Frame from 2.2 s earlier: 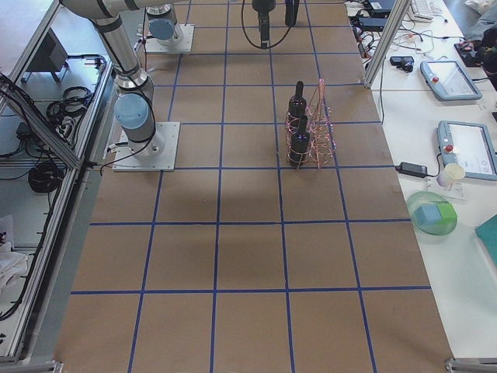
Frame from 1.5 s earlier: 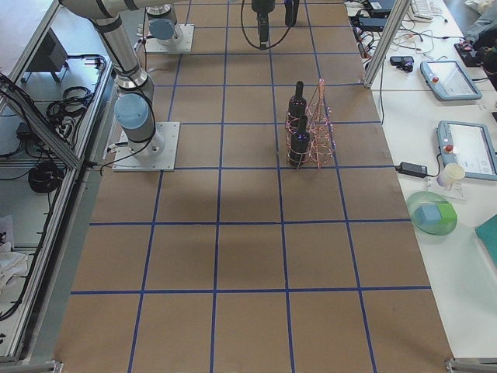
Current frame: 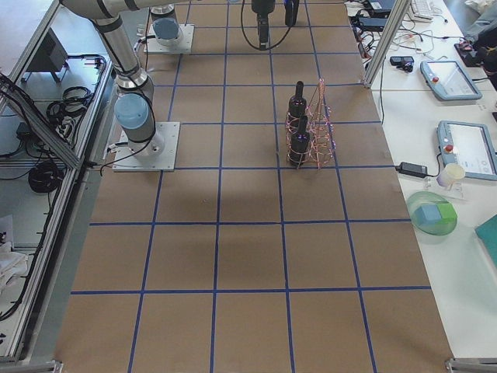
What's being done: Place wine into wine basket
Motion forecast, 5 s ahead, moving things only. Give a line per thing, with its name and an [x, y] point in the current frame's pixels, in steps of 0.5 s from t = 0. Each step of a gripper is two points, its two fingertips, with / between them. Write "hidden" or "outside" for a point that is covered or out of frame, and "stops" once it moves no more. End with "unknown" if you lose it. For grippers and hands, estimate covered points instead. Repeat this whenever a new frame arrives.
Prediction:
dark wine bottle: [291, 9] [291, 9] [291, 9] [291, 9] [291, 9] [291, 9] [291, 9] [291, 7] [292, 5] [290, 10] [287, 19]

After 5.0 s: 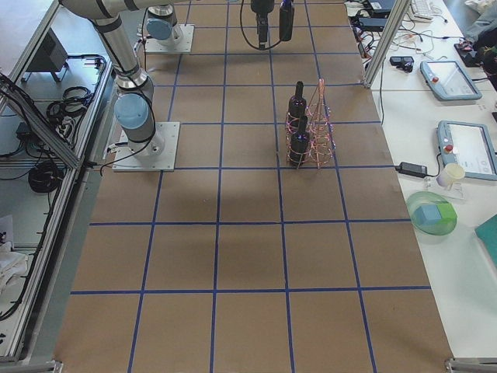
dark wine bottle: [287, 19] [275, 31] [264, 43] [253, 54] [250, 57] [249, 59] stops
robot's left gripper: outside [272, 13]/[273, 16] [261, 25]/[262, 29] [253, 33]/[254, 37] [251, 36]/[251, 40] [250, 38]/[251, 42] [250, 39]/[251, 43] [250, 36]/[251, 42] [258, 11]/[261, 21] outside outside

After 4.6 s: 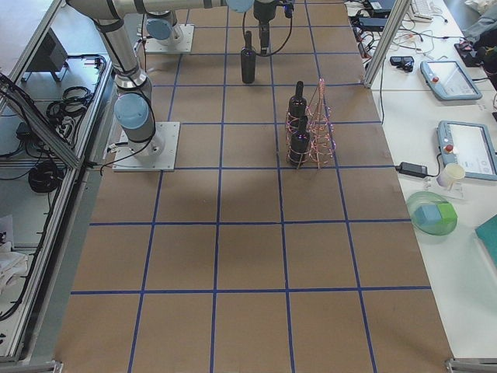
dark wine bottle: [248, 61] [248, 61] [248, 61] [248, 61] [248, 62] [253, 64] [258, 66] [267, 73] [279, 83] [291, 93] [299, 99]
robot's right gripper: [263, 40]/[264, 55] [256, 28]/[256, 41] [252, 28]/[250, 40] [251, 33]/[251, 44] [251, 39]/[251, 44] [253, 37]/[253, 41] [259, 37]/[259, 41] [269, 53]/[269, 58] [278, 71]/[279, 76] [298, 66]/[300, 71] [310, 70]/[312, 75]

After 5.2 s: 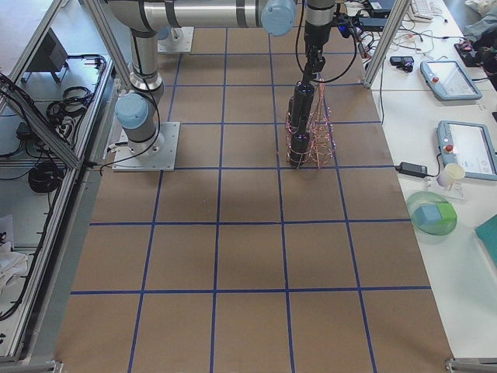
dark wine bottle: [302, 101] [302, 105] [303, 108] [302, 113] [301, 119] [299, 125] stops
robot's right gripper: [311, 72]/[313, 77] [313, 77]/[315, 82] [313, 80]/[315, 85] [310, 89]/[312, 94] [306, 98]/[309, 104] [305, 102]/[306, 105] [299, 82]/[304, 93] [268, 55]/[271, 66] [254, 42]/[255, 56] [267, 38]/[269, 52] [269, 36]/[271, 51]

